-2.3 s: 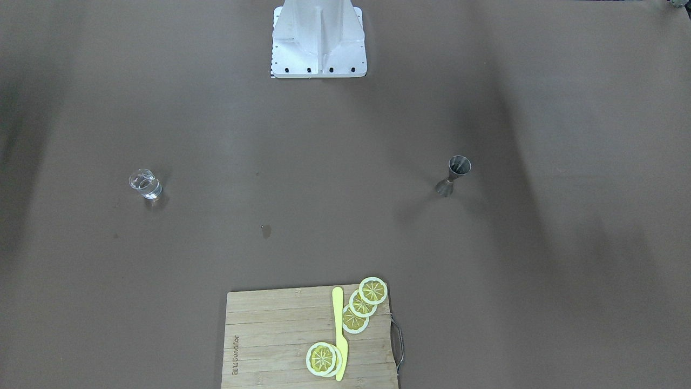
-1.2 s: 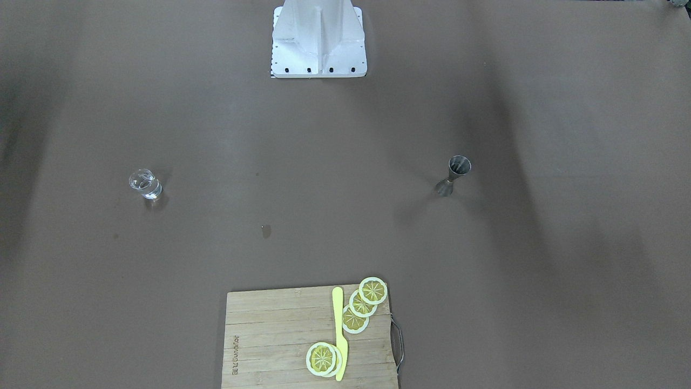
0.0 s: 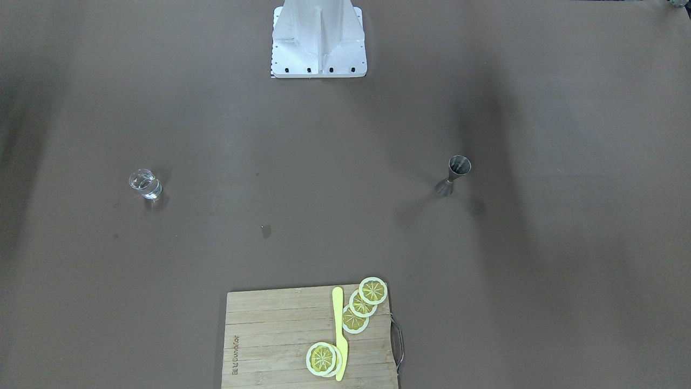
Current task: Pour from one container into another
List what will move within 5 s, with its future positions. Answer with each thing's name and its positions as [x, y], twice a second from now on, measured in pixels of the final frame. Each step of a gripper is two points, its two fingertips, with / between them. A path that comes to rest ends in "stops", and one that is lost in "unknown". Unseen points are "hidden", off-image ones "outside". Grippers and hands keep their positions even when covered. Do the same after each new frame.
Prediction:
robot's left gripper: outside outside outside/[660, 138] [633, 179]/[596, 151] [597, 178]/[564, 149] [568, 170]/[533, 146] [553, 156]/[515, 137] [537, 147]/[497, 134] [527, 130]/[486, 123] [516, 118]/[476, 113] [521, 124]/[482, 124]
robot's right gripper: outside outside outside outside outside outside outside [12, 165]/outside [44, 153]/[7, 185] [72, 147]/[42, 182] [88, 144]/[63, 178]

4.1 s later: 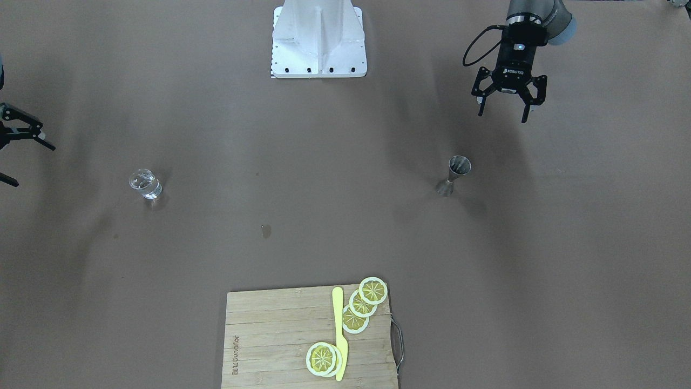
robot's left gripper: [522, 124]/[482, 117] [517, 118]/[477, 114] [521, 125]/[482, 126] [505, 132]/[468, 133] [494, 156]/[457, 160] [485, 169]/[448, 174] [481, 178]/[446, 183] [476, 183]/[444, 188] [471, 187]/[443, 191] [460, 192]/[452, 193] [461, 195]/[452, 196]
robot's right gripper: [53, 150]/[19, 183] [76, 147]/[47, 182] [92, 142]/[68, 176] [99, 140]/[76, 174] [99, 139]/[77, 173] [110, 136]/[93, 169] [112, 156]/[96, 189] [124, 170]/[109, 204] [137, 167]/[124, 201] [141, 165]/[129, 199] [145, 173]/[134, 206]

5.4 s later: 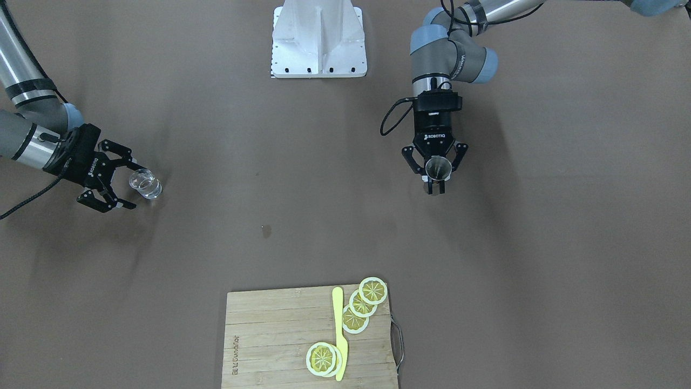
small clear glass cup: [146, 185] [146, 186] [146, 187] [146, 187] [141, 191] [131, 197] [124, 199] [128, 194] [145, 183] [176, 172] [207, 160]
steel double-cone jigger: [435, 174] [416, 167] [397, 159] [372, 147] [349, 137] [338, 138] [327, 140] [318, 144] [313, 149] [313, 158] [312, 166]
robot's left gripper: [443, 195]/[434, 196] [418, 192]/[409, 191] [398, 184]/[388, 183] [378, 174]/[369, 171] [343, 155]/[335, 152] [332, 153]/[324, 151] [332, 168]/[323, 166] [320, 168]/[311, 166] [316, 174]/[307, 171] [319, 189]/[310, 185] [316, 194]/[307, 191]
robot's right gripper: [147, 174]/[136, 206] [151, 177]/[141, 207] [153, 179]/[145, 205] [154, 183]/[149, 201] [152, 184]/[146, 202] [141, 191]/[134, 209] [132, 200]/[123, 220] [139, 187]/[131, 209] [160, 180]/[152, 202] [197, 173]/[189, 197] [220, 158]/[213, 184]

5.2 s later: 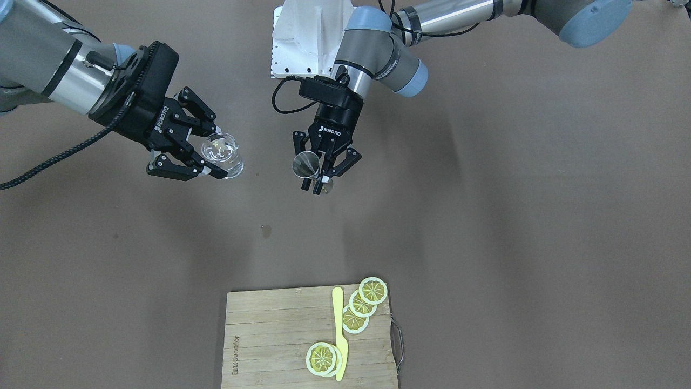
small clear glass cup: [222, 155] [242, 155] [255, 152] [261, 151] [264, 153] [266, 156] [267, 164] [268, 173] stops
steel double-cone jigger: [312, 171] [309, 172] [307, 174] [307, 177] [307, 179] [306, 180] stops
robot's left gripper: [315, 196]/[306, 192] [312, 197]/[303, 193] [310, 198]/[300, 195] [308, 201]/[299, 197] [310, 204]/[301, 200] [307, 205]/[298, 201] [304, 205]/[295, 201] stops
robot's right gripper: [234, 153]/[227, 177] [254, 152]/[247, 177] [265, 150]/[259, 175] [267, 148]/[262, 172] [270, 151]/[266, 174] [270, 154]/[267, 177] [270, 163]/[266, 186] [270, 176]/[266, 200] stops

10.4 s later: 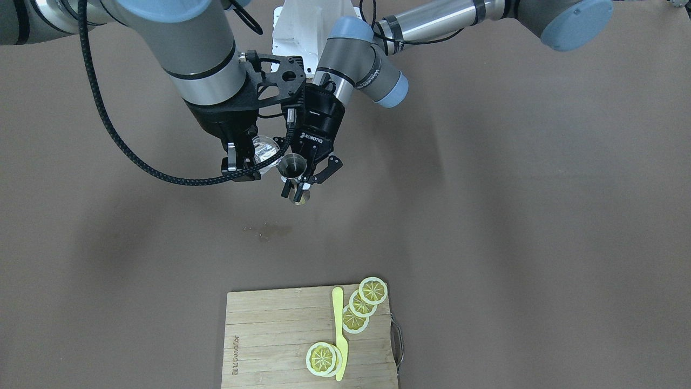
small clear glass cup: [262, 152] [261, 152] [260, 152] [259, 152] [240, 145] [208, 142] [181, 142] [157, 142] [140, 150] [125, 160] [110, 170]
steel double-cone jigger: [296, 177] [296, 177] [296, 177] [296, 177] [296, 177] [295, 176] [312, 170] [336, 163] [404, 171] [483, 183] [557, 193]
robot's left gripper: [295, 203]/[285, 200] [295, 204]/[286, 201] [295, 204]/[286, 201] [295, 204]/[286, 201] [295, 204]/[285, 201] [293, 203]/[284, 199] [309, 200]/[300, 196] [334, 190]/[325, 186] [392, 197]/[383, 193] [486, 224]/[476, 221] [551, 218]/[541, 215]
robot's right gripper: [258, 153]/[257, 180] [267, 151]/[267, 177] [259, 150]/[261, 175] [252, 151]/[254, 177] [237, 145]/[238, 171] [209, 140]/[209, 166] [180, 138]/[179, 164] [161, 139]/[161, 163] [144, 135]/[144, 158] [128, 145]/[129, 166] [117, 166]/[118, 186]

